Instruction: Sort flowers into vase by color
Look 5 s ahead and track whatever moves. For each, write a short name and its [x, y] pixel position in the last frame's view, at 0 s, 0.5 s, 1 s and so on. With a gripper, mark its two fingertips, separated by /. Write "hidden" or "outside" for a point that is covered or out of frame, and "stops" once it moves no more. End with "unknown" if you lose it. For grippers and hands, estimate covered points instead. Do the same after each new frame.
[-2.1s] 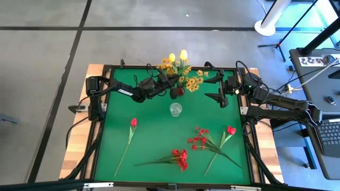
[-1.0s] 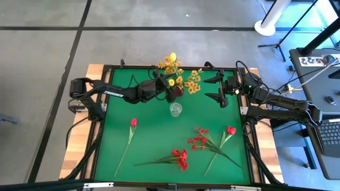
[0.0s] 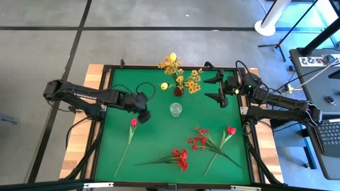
yellow tulip: [171, 88] [171, 88] [171, 88] [171, 88] [171, 88] [171, 88] [171, 87] [173, 86] [178, 86] [183, 86] [185, 86]
red tulip: [128, 143] [128, 143] [128, 143] [129, 143] [144, 126] [159, 108] [170, 95] [174, 90] [172, 93] [170, 96] [168, 96]
dark red vase with yellow flowers: [180, 79] [180, 79] [180, 79] [180, 79] [180, 79] [180, 79] [180, 79] [181, 78] [183, 76] [185, 74] [186, 73]
robot's left gripper: [146, 107]/[149, 113] [128, 129]/[133, 133] [125, 136]/[130, 141] [127, 139]/[130, 142] [134, 131]/[134, 131] [160, 109]/[160, 109] [173, 91]/[173, 91] [178, 94]/[178, 94] [177, 101]/[177, 102] [174, 103]/[175, 107] [161, 100]/[164, 107]
robot's right gripper: [205, 93]/[204, 81] [205, 93]/[203, 82] [205, 93]/[203, 82] [205, 93]/[203, 82] [205, 93]/[203, 82] [205, 94]/[203, 82] [204, 94]/[203, 83] [204, 95]/[203, 83] [204, 94]/[203, 83] [209, 94]/[208, 82] [212, 97]/[211, 87]

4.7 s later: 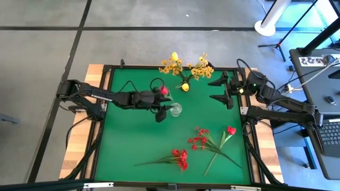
red tulip: [169, 98] [168, 95] [167, 92] [167, 90] [167, 90] [167, 90] [167, 90] [167, 90] [167, 90] [168, 90] [170, 88]
loose red flower bunch: [209, 145] [209, 145] [209, 145] [209, 145] [209, 144] [209, 144] [205, 126] [201, 108] [183, 102] [170, 95] [168, 96]
robot's left gripper: [171, 101]/[173, 106] [156, 102]/[159, 109] [148, 108]/[151, 115] [151, 112]/[153, 118] [153, 121]/[155, 128] [153, 125]/[154, 132] stops
robot's right gripper: [210, 96]/[208, 84] [214, 101]/[212, 90] [210, 126]/[209, 115] [216, 145]/[217, 134] [215, 152]/[217, 142] [214, 150]/[217, 142] [209, 145]/[209, 144] [201, 111]/[202, 110] [180, 108]/[180, 108] [170, 96]/[170, 95] [171, 98]/[171, 97]

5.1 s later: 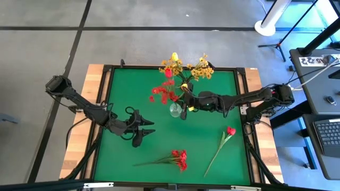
loose red flower bunch: [168, 97] [167, 103] [165, 110] stops
dense red flower bunch: [168, 160] [168, 160] [168, 160] [168, 160] [168, 160] [168, 155] [166, 142] [164, 129] [166, 102] [158, 78] [161, 75]
robot's left gripper: [154, 124]/[155, 131] [154, 124]/[155, 131] [152, 139]/[151, 145] [157, 154]/[156, 161] [159, 157]/[160, 164] [159, 156]/[160, 160] [163, 152]/[163, 152] [152, 133]/[152, 134] [160, 107]/[160, 107] [154, 84]/[154, 84] [162, 83]/[162, 83]
robot's right gripper: [171, 99]/[171, 97] [176, 102]/[179, 94] [191, 103]/[193, 94] [198, 105]/[200, 94] [201, 110]/[202, 99] [201, 111]/[202, 100] [201, 110]/[202, 100] [202, 110]/[203, 99] [201, 111]/[202, 100] [198, 114]/[199, 103] [195, 113]/[197, 102]

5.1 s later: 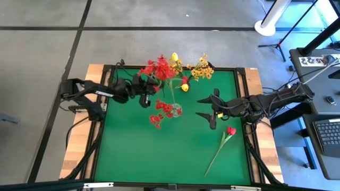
red tulip: [171, 88] [173, 87] [175, 87] [174, 87] [174, 87] [174, 87] [174, 87] [174, 87] [174, 87] [176, 88] [176, 92]
loose red flower bunch: [166, 111] [167, 112] [169, 114] [171, 115] [169, 114] [170, 114] [171, 115] [173, 115] [177, 117] [180, 118] [165, 126]
dense red flower bunch: [162, 75] [174, 80] [180, 84] [178, 85] [172, 80] [171, 78] [176, 84] [182, 90] [185, 95] [186, 102] [177, 106]
robot's left gripper: [163, 85]/[163, 85] [174, 89]/[173, 90] [178, 94]/[178, 94] [177, 95]/[177, 96] [171, 90]/[171, 91] [170, 89]/[170, 90] [179, 96]/[179, 96] [181, 98]/[181, 98] [182, 103]/[181, 103] [182, 106]/[181, 109] [176, 109]/[175, 113]

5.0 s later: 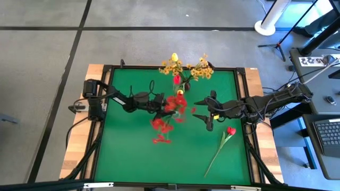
red tulip: [176, 92] [169, 89] [165, 88] [161, 88] [156, 90] [151, 91] stops
loose red flower bunch: [165, 126] [174, 118] [175, 116] [177, 113] [177, 112] [175, 111] stops
dense red flower bunch: [177, 106] [176, 104] [176, 102] [175, 99] [172, 98] stops
red tulip: [221, 147] [221, 147] [221, 147] [221, 147] [221, 147] [221, 147] [221, 147] [221, 147] [221, 147] [222, 143] [215, 132]
clear glass vase: [175, 113] [172, 111] [170, 110] [168, 110] [166, 109] stops
robot's left gripper: [176, 109]/[175, 113] [175, 104]/[175, 110] [171, 102]/[172, 108] [166, 103]/[167, 109] [161, 106]/[162, 113] [154, 104]/[155, 111] [148, 119]/[148, 127] [146, 124]/[147, 132] [148, 127]/[149, 135] [148, 127]/[149, 135] [151, 126]/[152, 135]
robot's right gripper: [193, 114]/[195, 104] [192, 114]/[194, 103] [192, 114]/[194, 103] [192, 113]/[194, 103] [197, 112]/[199, 101] [203, 116]/[205, 107] [217, 131]/[224, 125] [222, 148]/[230, 145] [218, 149]/[226, 148] [222, 145]/[225, 144] [213, 136]/[213, 136]

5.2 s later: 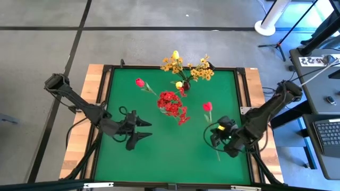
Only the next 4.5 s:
red tulip: [211, 127] [204, 113] [189, 114] [184, 114] [181, 109] [161, 94] [146, 86] [146, 86] [148, 88] [154, 91]
robot's left gripper: [151, 126]/[151, 134] [162, 121]/[159, 130] [181, 117]/[180, 128] [184, 112]/[184, 121] [184, 116]/[184, 116] [163, 99]/[163, 99] [146, 88]/[146, 88] [145, 88]/[145, 88] [152, 91]/[152, 91] [155, 94]/[156, 96]
robot's right gripper: [211, 130]/[211, 130] [200, 121]/[200, 121] [185, 119]/[185, 119] [183, 123]/[183, 123] [183, 122]/[183, 120] [195, 126]/[197, 112] [199, 122]/[201, 109] [199, 122]/[202, 109] [199, 119]/[203, 106] [199, 119]/[203, 106]

